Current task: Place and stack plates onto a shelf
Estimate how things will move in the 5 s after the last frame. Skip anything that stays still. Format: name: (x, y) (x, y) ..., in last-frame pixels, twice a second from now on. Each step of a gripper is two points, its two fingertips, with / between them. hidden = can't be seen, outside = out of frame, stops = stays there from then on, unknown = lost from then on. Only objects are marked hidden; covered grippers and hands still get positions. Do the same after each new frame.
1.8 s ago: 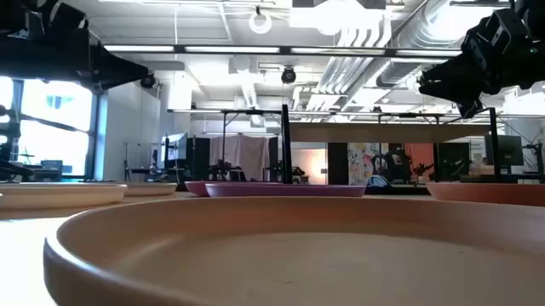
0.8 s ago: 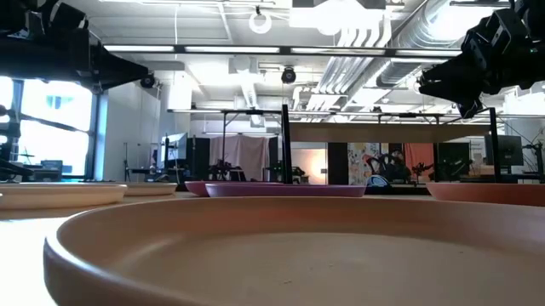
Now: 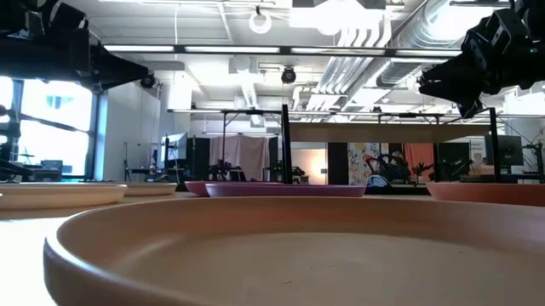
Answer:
robot's left gripper: (148, 74)/(149, 71) (148, 73)/(149, 71) (148, 76)/(149, 68) (147, 64)/(147, 54) (129, 26)/(129, 15) outside outside outside outside (148, 3)/outside (161, 16)/(164, 8)
robot's right gripper: (423, 79)/(419, 91) (423, 79)/(419, 91) (423, 79)/(419, 90) (423, 79)/(419, 91) (423, 30)/(417, 46) outside outside/(404, 10) (397, 46)/(407, 61) (419, 100)/(435, 109) (446, 160)/(462, 161) (454, 191)/(469, 187)

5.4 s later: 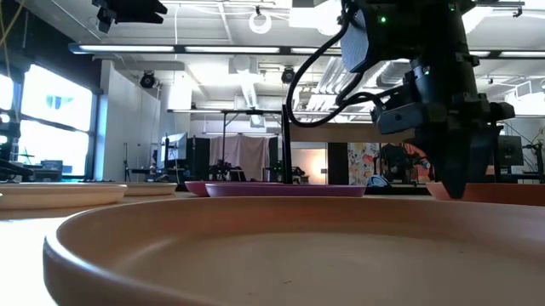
orange plate: (498, 193) (498, 193) (495, 185) (487, 164) (467, 131) (425, 66) (362, 38) (357, 42) (387, 74) (416, 106) (420, 112)
robot's left gripper: (165, 20)/(169, 13) (165, 20)/(168, 13) (165, 20)/(168, 13) (165, 20)/(168, 13) (165, 20)/(168, 13) (165, 21)/(168, 14) (164, 22)/(167, 15) (164, 22)/(168, 16) (172, 32)/(176, 26) (173, 40)/(179, 35) (174, 42)/(179, 37)
robot's right gripper: (457, 199)/(471, 195) (461, 197)/(466, 196) (470, 191)/(471, 191) (455, 136)/(455, 136) (426, 87)/(426, 87) (384, 6)/(384, 6) outside (351, 20)/(351, 20) (411, 68)/(411, 68) (417, 96)/(417, 96) (419, 105)/(419, 105)

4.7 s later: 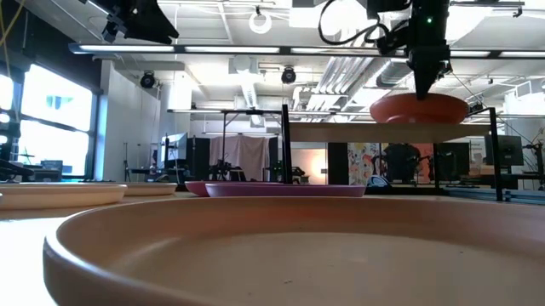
robot's left gripper: (174, 42)/(179, 37) (174, 42)/(179, 37) (174, 42)/(180, 37) (174, 42)/(180, 37) (174, 42)/(180, 37) (174, 42)/(180, 37) (176, 45)/(181, 40) (204, 56)/(208, 55) (219, 79)/(221, 78) (215, 129)/(214, 130) (213, 166)/(209, 168)
robot's right gripper: (420, 102)/(420, 102) (422, 107)/(422, 107) (420, 108)/(420, 108) (420, 108)/(420, 108) (416, 105)/(416, 105) (412, 105)/(413, 105) (398, 82)/(400, 83) (382, 36)/(385, 39) (387, 39)/(391, 42) stops

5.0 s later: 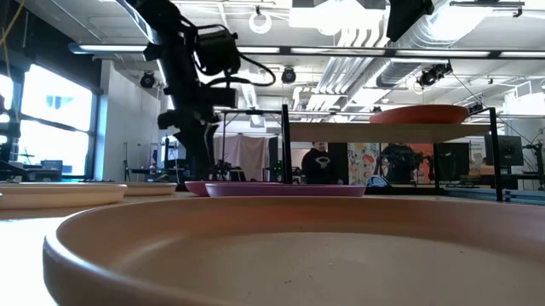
magenta plate: (232, 189) (232, 189) (227, 189) (220, 181) (218, 138) (223, 83) (235, 52) (248, 61) (253, 63) (258, 64) (262, 62)
robot's left gripper: (213, 166)/(209, 168) (210, 187)/(206, 191) (208, 193)/(206, 195) (209, 186)/(209, 186) (206, 135)/(206, 135) (199, 78)/(199, 78) (201, 60)/(201, 60) (202, 79)/(202, 79) (203, 88)/(203, 88) (212, 80)/(212, 80) (221, 72)/(221, 72)
robot's right gripper: (389, 39)/(392, 42) (390, 40)/(393, 42) (390, 40)/(393, 43) (390, 40)/(393, 43) (390, 40)/(394, 43) (387, 36)/(394, 41) (384, 15)/(392, 22) (342, 17)/(351, 25) (314, 46)/(325, 52) (308, 52)/(319, 57) (312, 54)/(315, 56)

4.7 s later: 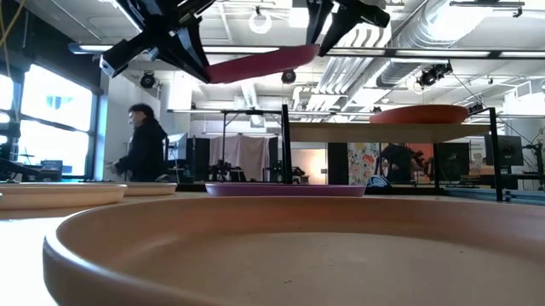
magenta plate: (260, 65) (264, 61) (269, 58) (276, 59) (308, 58) (348, 43) (393, 32) (403, 52) (414, 72) (422, 89) (419, 94)
robot's left gripper: (214, 78)/(214, 78) (222, 71)/(221, 72) (225, 71)/(220, 76) (229, 59)/(224, 67) (241, 29)/(238, 37) (240, 38)/(241, 44) (232, 51)/(233, 57) (227, 56)/(229, 61) stops
robot's right gripper: (309, 53)/(318, 57) (312, 55)/(313, 55) (314, 55)/(314, 55) (324, 60)/(324, 60) (348, 47)/(349, 47) (382, 31)/(382, 31) (426, 20)/(426, 20) (455, 47)/(455, 47) (461, 82)/(461, 82) (463, 90)/(463, 90) (458, 97)/(458, 97)

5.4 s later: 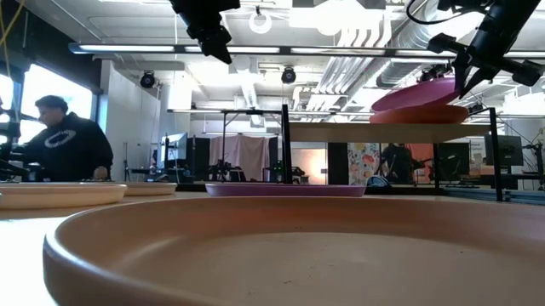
magenta plate: (417, 95) (420, 103) (422, 105) (421, 105) (420, 105) (419, 108) stops
robot's left gripper: (228, 57)/(231, 62) (228, 57)/(231, 62) (228, 57)/(231, 62) (228, 57)/(231, 62) (231, 59)/(234, 63) (231, 59)/(234, 63) (231, 59)/(234, 63) (230, 74)/(233, 74) (225, 80)/(229, 76) (194, 88)/(194, 83) (154, 88)/(151, 86)
robot's right gripper: (457, 98)/(457, 98) (455, 97)/(459, 99) (454, 99)/(458, 101) (453, 101)/(458, 102) (447, 99)/(459, 104) (443, 85)/(456, 90) (444, 88)/(458, 93) (403, 60)/(413, 71) (359, 45)/(367, 59) (333, 76)/(345, 91) (318, 106)/(327, 116)

